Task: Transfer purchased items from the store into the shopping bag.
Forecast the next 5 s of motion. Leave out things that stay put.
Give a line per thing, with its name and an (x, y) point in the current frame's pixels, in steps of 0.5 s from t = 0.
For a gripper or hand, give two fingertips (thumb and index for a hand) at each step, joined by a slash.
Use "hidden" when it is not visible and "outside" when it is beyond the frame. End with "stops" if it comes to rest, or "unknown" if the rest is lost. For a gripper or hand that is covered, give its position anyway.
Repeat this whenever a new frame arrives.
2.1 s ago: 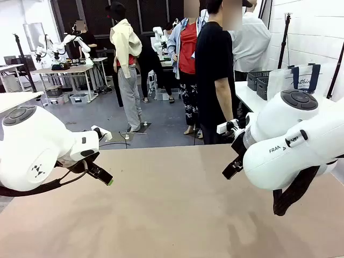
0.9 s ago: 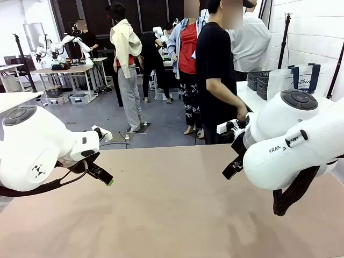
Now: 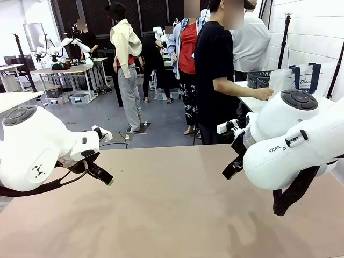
translucent shopping bag with navy handles: (296, 88) (293, 88) (270, 88) (241, 88) (210, 105) (185, 129) (178, 153) (175, 159) stops
hand on the left: (271, 89)/(274, 92) (263, 85)/(265, 88) (238, 81)/(240, 84) (207, 84)/(209, 88) (189, 95)/(191, 101) (171, 115)/(172, 125) (164, 129)/(164, 141) (159, 129)/(159, 141) (157, 122)/(156, 132) (157, 123)/(154, 133) (156, 127)/(153, 136)
hand on the right: outside (242, 99)/(239, 109) outside outside outside (202, 135)/(206, 149) (194, 157)/(200, 169) (197, 152)/(204, 164) (207, 128)/(217, 143) (213, 127)/(221, 140) (220, 132)/(224, 141)
robot's left gripper: (110, 184)/(93, 173) (110, 184)/(93, 173) (110, 184)/(93, 173) (110, 184)/(93, 173) (110, 184)/(93, 173) (110, 184)/(93, 173) (110, 184)/(93, 173) (110, 184)/(93, 173) (110, 184)/(93, 173) (112, 184)/(95, 173) (120, 170)/(102, 162)
robot's right gripper: (244, 164)/(226, 177) (244, 164)/(226, 177) (244, 164)/(226, 177) (244, 164)/(226, 177) (244, 164)/(226, 177) (244, 164)/(226, 177) (244, 164)/(226, 177) (244, 164)/(226, 177) (244, 164)/(226, 177) (243, 164)/(225, 177) (238, 157)/(219, 167)

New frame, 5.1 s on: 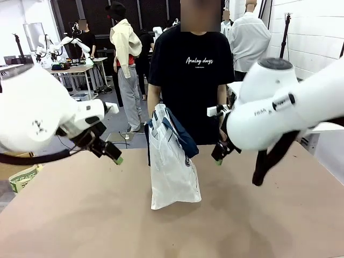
dark grey plastic basket: hidden (281, 88) (281, 88) (281, 88) (281, 88) (281, 88) (282, 88) (284, 87) (286, 87) (290, 93) (292, 111)
brown spiral notebook: hidden (282, 91) (282, 91) (282, 91) (282, 91) (282, 91) (282, 91) (284, 90) (287, 89) (291, 95) (292, 114)
hand on the left: (156, 128)/(153, 137) (161, 128)/(157, 137) (184, 131)/(181, 140) (224, 142)/(220, 149) (247, 128)/(241, 135) (251, 125)/(246, 133) (251, 126)/(247, 134) (249, 126)/(243, 134) (244, 128)/(238, 135) (236, 131)/(231, 138) (223, 134)/(219, 141)
hand on the right: (221, 133)/(224, 141) outside outside outside outside (257, 82)/(256, 89) (264, 80)/(261, 90) (264, 78)/(262, 89) (266, 76)/(263, 87) (268, 79)/(264, 89) (269, 90)/(266, 99)
robot's left gripper: (120, 164)/(102, 157) (126, 128)/(107, 126) (130, 120)/(111, 118) (132, 115)/(112, 115) (139, 103)/(118, 110) (141, 104)/(119, 111) (142, 107)/(122, 113) (144, 111)/(124, 118) (154, 116)/(133, 124) (159, 118)/(138, 128) (156, 126)/(141, 132)
robot's right gripper: (237, 153)/(217, 163) (220, 125)/(199, 132) (212, 113)/(191, 119) (212, 113)/(190, 119) (194, 106)/(172, 109) (190, 105)/(168, 108) (182, 109)/(160, 111) (181, 114)/(159, 117) (184, 116)/(162, 119) (187, 118)/(165, 122) (183, 125)/(168, 127)

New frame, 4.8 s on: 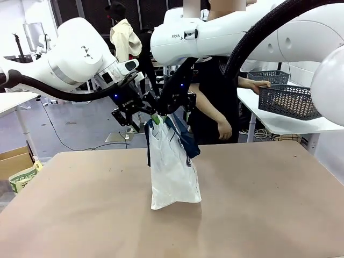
translucent shopping bag with navy handles: (174, 160) (172, 159) (168, 157) (167, 152) (169, 151) (172, 152) (174, 153) stops
dark grey plastic basket: (292, 102) (291, 124) (284, 143) (278, 154) (276, 159) (275, 162) stops
brown spiral notebook: (293, 105) (291, 127) (280, 145) (272, 156) (270, 160) (268, 163) (268, 166) (270, 166) (273, 155) (275, 141) (268, 126)
hand on the left: (231, 132)/(227, 139) (211, 137)/(208, 144) (206, 135)/(203, 143) outside outside outside (262, 136)/(251, 152) (267, 155)/(250, 165) (261, 145)/(254, 154) (254, 127)/(259, 139) (249, 117)/(253, 127)
hand on the right: (270, 84)/(264, 93) (268, 99)/(269, 108) (265, 113)/(269, 121) (258, 122)/(265, 130) (258, 121)/(264, 128) (259, 118)/(264, 123) (260, 117)/(265, 122) (259, 127)/(265, 131) (260, 144)/(267, 148) (263, 164)/(270, 168) (263, 164)/(270, 166)
robot's left gripper: (158, 123)/(139, 132) (153, 129)/(143, 133) (139, 136)/(139, 136) (134, 134)/(133, 134) (129, 131)/(129, 131) (125, 136)/(125, 136) (126, 139)/(126, 139) stops
robot's right gripper: (185, 121)/(165, 124) (182, 128)/(174, 130) (188, 128)/(187, 128) (195, 127)/(195, 127) (209, 124)/(209, 124) (215, 124)/(214, 124) (217, 127)/(217, 128) stops

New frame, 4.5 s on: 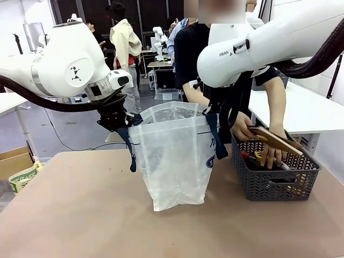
brown spiral notebook: (275, 141) (268, 126) (262, 112) (234, 99) (192, 88) (168, 95) (169, 130) (171, 164) (174, 173) stops
small black tool: (263, 166) (264, 165) (265, 165) (266, 151) (267, 128) (267, 114) hidden hidden hidden (154, 83) (166, 114)
hand on the left: (254, 127)/(259, 139) (249, 117)/(253, 127) (245, 106)/(248, 116) (220, 94)/(219, 103) (180, 81)/(175, 90) (158, 81)/(150, 91) (161, 102)/(152, 113) (164, 124)/(155, 135) (170, 104)/(160, 115) (152, 67)/(144, 74) (156, 73)/(150, 79)
hand on the right: (263, 164)/(270, 168) (263, 164)/(270, 166) (263, 164)/(270, 164) (264, 149)/(270, 152) (265, 124)/(271, 133) (262, 108)/(266, 119) (252, 106)/(252, 113) (242, 104)/(239, 107) outside (159, 77)/(161, 92) (164, 118)/(176, 119)

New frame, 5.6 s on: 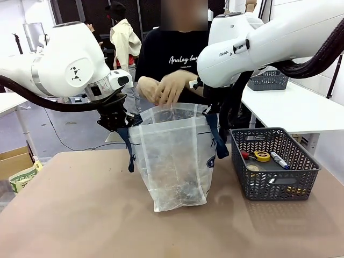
yellow tape measure: (262, 156) (262, 156) (263, 158) (265, 159) (266, 160) (266, 154) (268, 144) (269, 134) (272, 126) (268, 113) (251, 89)
white marker with blue cap: (279, 160) (279, 160) (279, 161) (278, 162) (277, 161) (277, 156) (276, 147) (276, 137) (277, 130) (269, 120) (250, 99)
hand on the left: (166, 92)/(162, 102) (195, 100)/(193, 108) (219, 121)/(216, 128) (243, 143)/(238, 149) (263, 160)/(256, 166) (264, 162)/(255, 169) (264, 159)/(254, 165) (263, 156)/(254, 162) (263, 156)/(254, 163) (251, 143)/(244, 149) (222, 108)/(220, 114)
hand on the right: (156, 95)/(161, 104) (241, 118)/(250, 126) (250, 132)/(259, 140) (258, 147)/(267, 155) (264, 157)/(274, 165) (260, 150)/(276, 158) (260, 140)/(277, 148) (261, 129)/(277, 138) (263, 121)/(279, 131) (261, 108)/(272, 120) (252, 83)/(250, 98)

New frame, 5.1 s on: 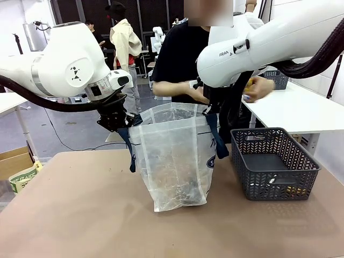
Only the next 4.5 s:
yellow tape measure: (248, 84) (192, 71) (171, 75) (160, 106) (173, 181) (177, 198) stops
white marker with blue cap: (246, 95) (194, 84) (175, 87) (168, 107) hidden hidden hidden hidden hidden hidden
yellow and black pen-shaped tool: (291, 190) (291, 190) (291, 190) (291, 190) (291, 190) (291, 190) (291, 190) (279, 168) (264, 140) (190, 85)
white pen: (271, 182) (271, 182) (271, 182) (271, 182) (271, 182) (271, 182) (271, 182) (269, 165) (267, 144) (189, 89)
dark grey pen: (257, 185) (257, 185) (257, 185) (257, 185) (257, 185) (257, 185) (257, 185) (256, 173) (254, 159) (167, 89)
hand on the left: (216, 101)/(215, 108) (170, 83)/(164, 95) (167, 106)/(156, 120) (159, 79)/(153, 88) (175, 96)/(171, 104) (212, 103)/(212, 110) (253, 151)/(245, 157) (259, 159)/(251, 163) (255, 153)/(250, 157) (171, 86)/(166, 89)
hand on the right: (250, 78)/(245, 94) (195, 67)/(188, 90) (172, 66)/(169, 87) (156, 98)/(167, 114) (161, 86)/(165, 98) (242, 142)/(251, 150) (267, 173)/(276, 181) (266, 164)/(274, 169) (262, 146)/(271, 149) (186, 84)/(183, 92)

